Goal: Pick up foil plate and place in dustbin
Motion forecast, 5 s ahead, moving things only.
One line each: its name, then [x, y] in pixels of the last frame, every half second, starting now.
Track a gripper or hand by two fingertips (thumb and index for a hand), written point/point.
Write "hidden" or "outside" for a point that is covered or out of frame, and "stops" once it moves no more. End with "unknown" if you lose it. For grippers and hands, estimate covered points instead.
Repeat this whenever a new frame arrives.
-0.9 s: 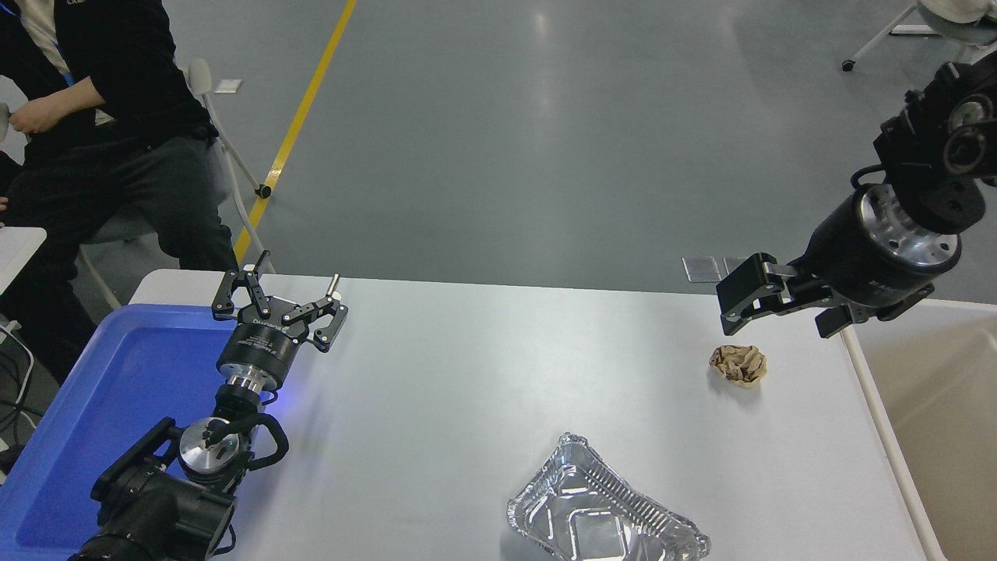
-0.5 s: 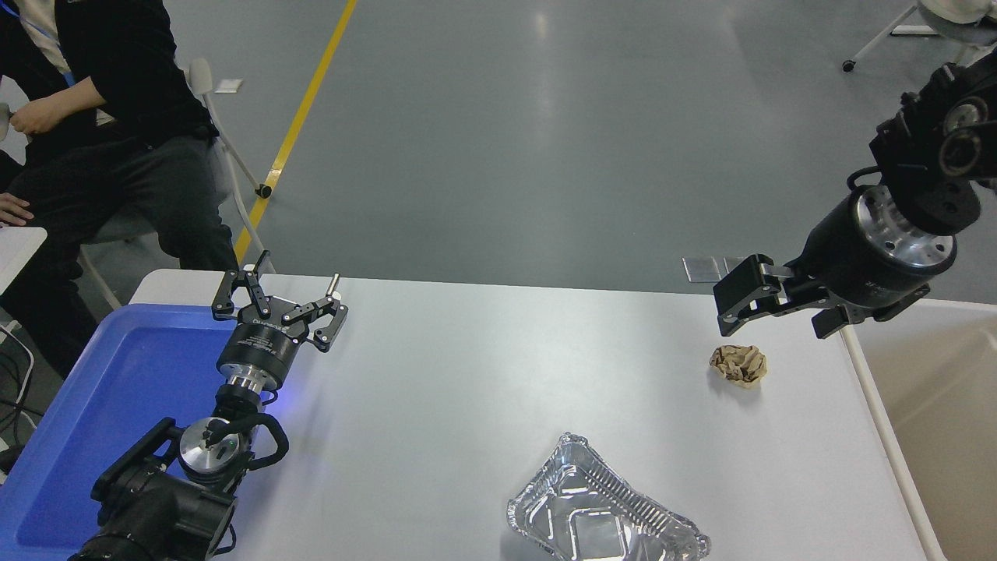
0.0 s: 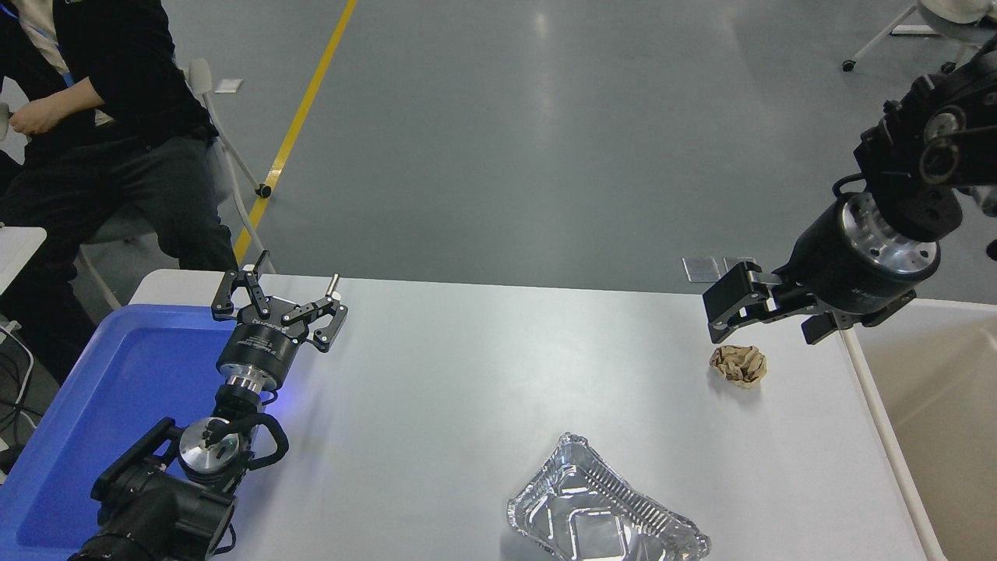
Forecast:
silver foil tray: [604, 520] [604, 520] [604, 520] [604, 520] [604, 520] [604, 520] [604, 520] [602, 543] [613, 517] [656, 412] [701, 326]
human hand on the right: [11, 115]/[14, 126] [13, 115]/[15, 127] [13, 115]/[14, 127] [12, 117]/[15, 128] [65, 121]/[58, 137] [147, 140]/[146, 153] [194, 151]/[199, 163] [188, 150]/[194, 162] [120, 206]/[142, 223] [88, 227]/[126, 242] [119, 195]/[151, 210]
robot's right gripper: [721, 331]/[808, 334] [715, 389]/[795, 399] [715, 475]/[790, 497] [698, 523]/[771, 555] [675, 559]/outside outside outside outside [690, 558]/[690, 558] [741, 435]/[741, 435] [791, 323]/[791, 323]

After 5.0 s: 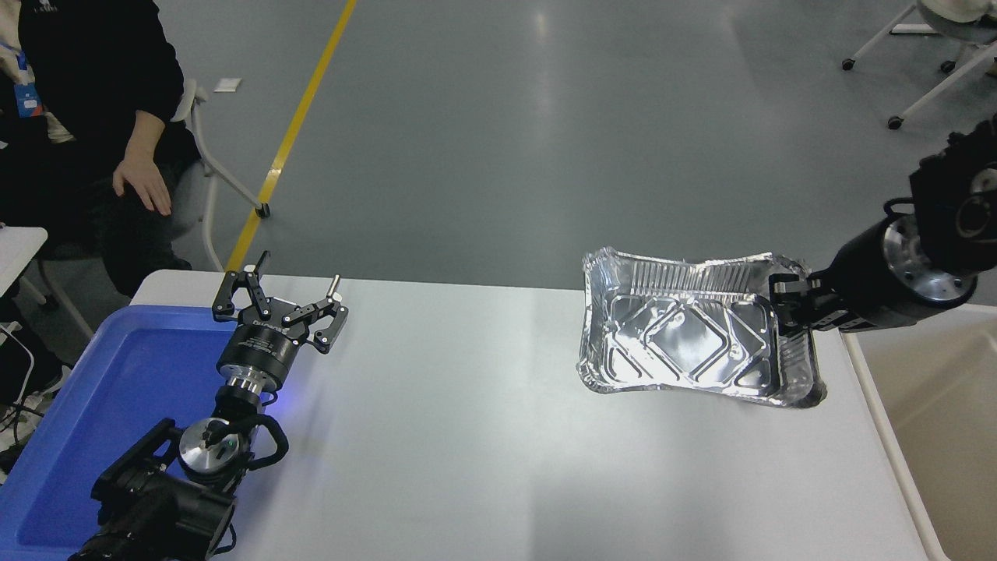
silver foil tray: [698, 329] [851, 186] [994, 122] [995, 242] [995, 357] [937, 450] hidden hidden hidden hidden hidden
human hand on the left: outside outside [11, 106]/[16, 123] [61, 138]/[75, 150] [70, 145]/[86, 155] stops
robot's right gripper: [790, 324]/[790, 324] [931, 199]/[931, 199] outside outside outside outside outside outside [838, 193]/[890, 234] [741, 239]/[811, 251] [650, 311]/[724, 310]

